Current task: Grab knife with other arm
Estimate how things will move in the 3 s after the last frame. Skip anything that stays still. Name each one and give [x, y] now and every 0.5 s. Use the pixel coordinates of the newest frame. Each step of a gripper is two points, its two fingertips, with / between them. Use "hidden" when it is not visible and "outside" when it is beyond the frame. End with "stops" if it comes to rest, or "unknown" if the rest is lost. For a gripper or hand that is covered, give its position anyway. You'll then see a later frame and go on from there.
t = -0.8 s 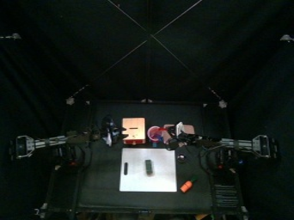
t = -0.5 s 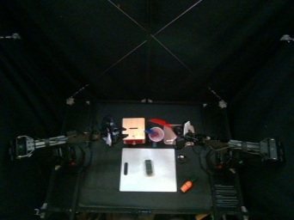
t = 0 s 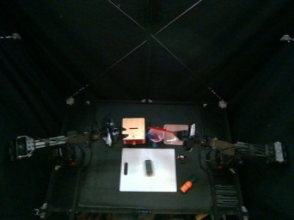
red plastic knife: [164, 130] [159, 140] [158, 144] [157, 148] stops
robot's left gripper: [126, 129]/[128, 137] [126, 130]/[127, 139] [129, 136]/[129, 146] [135, 139]/[135, 150] [143, 145]/[142, 156] [145, 146]/[144, 155] [145, 148]/[145, 156]
robot's right gripper: [174, 135]/[174, 134] [171, 142]/[171, 141] [172, 143]/[172, 142] [170, 149]/[170, 148] stops

